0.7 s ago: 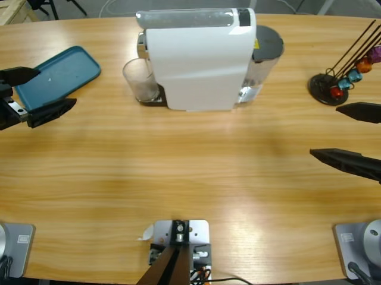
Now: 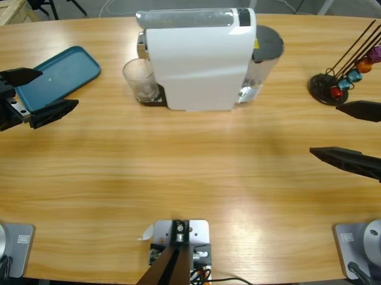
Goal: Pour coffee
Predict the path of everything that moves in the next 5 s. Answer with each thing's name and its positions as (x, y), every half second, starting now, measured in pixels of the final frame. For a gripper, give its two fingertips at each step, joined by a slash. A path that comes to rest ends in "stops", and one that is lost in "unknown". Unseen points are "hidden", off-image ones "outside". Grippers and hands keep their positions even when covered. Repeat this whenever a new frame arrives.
clear glass cup: (141, 80) (141, 80) (141, 80) (141, 80) (141, 80) (141, 79) (142, 79) (107, 70) (58, 59) (51, 64) (50, 66)
robot's left gripper: (27, 75)/(62, 105) (33, 77)/(68, 106) (60, 82)/(90, 110) (97, 57)/(122, 74) (114, 63)/(137, 79) (125, 66)/(147, 81) (137, 71)/(142, 74) (99, 72)/(105, 75) (36, 48)/(43, 47) (36, 60)/(51, 58) (35, 69)/(60, 65)

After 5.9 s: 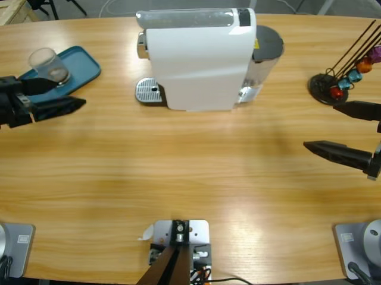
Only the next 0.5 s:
robot's left gripper: (45, 84)/(69, 103) (54, 80)/(83, 104)

